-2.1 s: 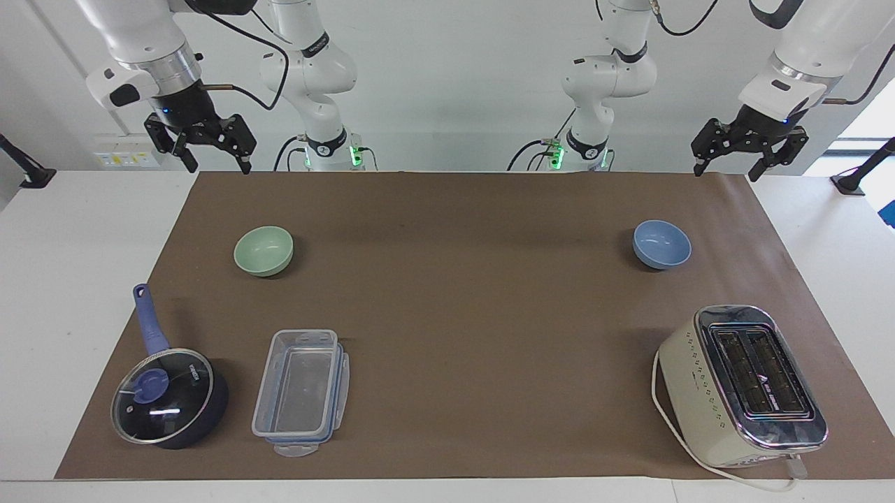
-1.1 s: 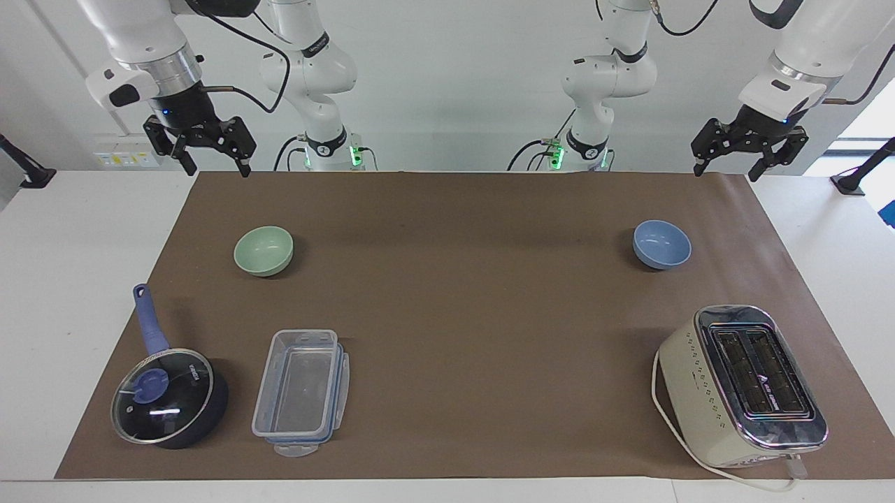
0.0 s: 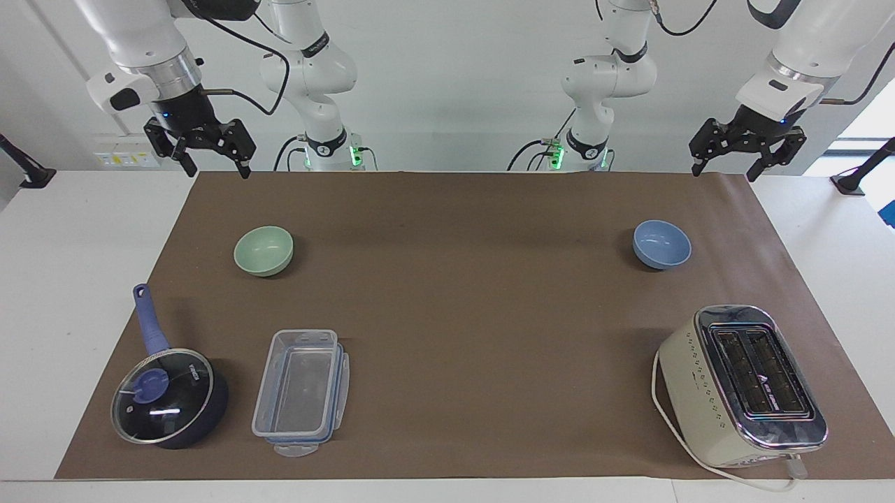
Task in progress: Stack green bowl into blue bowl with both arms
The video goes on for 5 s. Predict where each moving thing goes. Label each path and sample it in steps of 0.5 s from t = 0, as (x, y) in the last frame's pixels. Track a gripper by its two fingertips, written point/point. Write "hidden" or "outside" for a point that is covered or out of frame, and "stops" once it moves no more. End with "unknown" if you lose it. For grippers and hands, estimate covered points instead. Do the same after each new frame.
robot's left gripper: (699, 173)/(750, 177) (701, 172)/(752, 177) (701, 172)/(753, 177) (701, 172)/(753, 177) (701, 172)/(753, 177) (701, 172)/(753, 177) (708, 186)/(757, 192) (712, 220)/(754, 226) (697, 237)/(733, 243) (683, 249)/(706, 253) (685, 252)/(687, 253)
robot's right gripper: (195, 173)/(245, 175) (195, 174)/(244, 176) (209, 208)/(255, 209) (214, 240)/(256, 239) (219, 255)/(258, 253) stops

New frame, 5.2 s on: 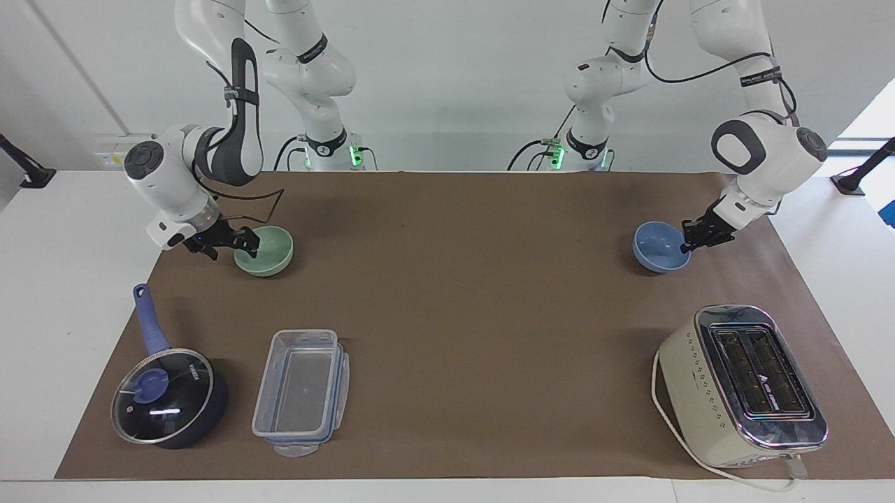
green bowl: (263, 251) (263, 251) (263, 254) (258, 253) (249, 244) (272, 242) (349, 246) (421, 243) (471, 239) (486, 242) (488, 246)
blue bowl: (661, 247) (638, 242) (580, 245) (516, 250) (486, 254) stops
robot's left gripper: (685, 252)/(686, 252) (673, 249)/(674, 249) (604, 253)/(605, 253) (537, 257)/(539, 257) (502, 255)/(509, 256) (498, 255)/(526, 259) (569, 236)/(608, 245) (630, 208)/(676, 216) (652, 195)/(701, 202) stops
robot's right gripper: (217, 258)/(253, 256) (224, 258)/(253, 257) (240, 259)/(242, 259) (230, 259)/(232, 259) (219, 252)/(221, 251) (232, 249)/(235, 248) (320, 252)/(322, 251) (394, 248)/(396, 247) (442, 241)/(444, 240) (460, 244)/(462, 244) (459, 246)/(461, 246)

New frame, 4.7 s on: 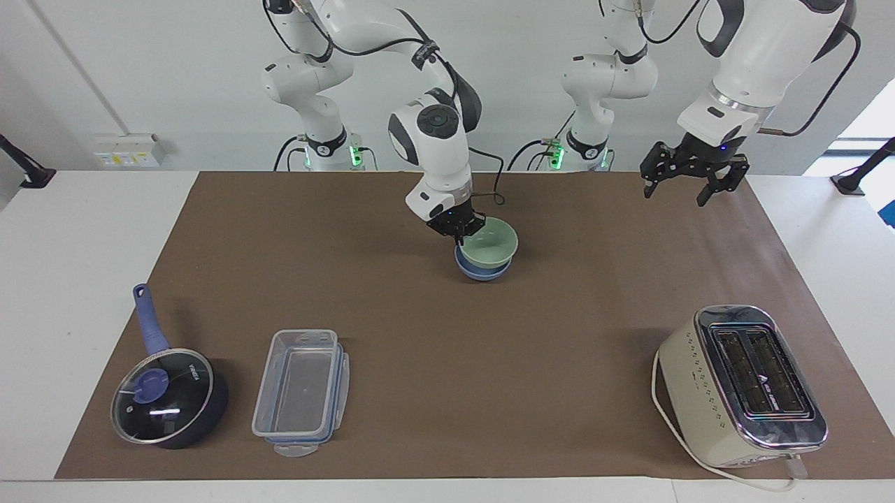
robot's right gripper: (459, 243)/(461, 244) (459, 248)/(461, 248) (457, 250)/(459, 250) (458, 250)/(459, 250) (454, 250)/(462, 251) (443, 255)/(470, 256) (383, 249)/(424, 250) (310, 224)/(354, 226) (245, 200)/(291, 205) (209, 164)/(257, 170) (207, 151)/(255, 157)

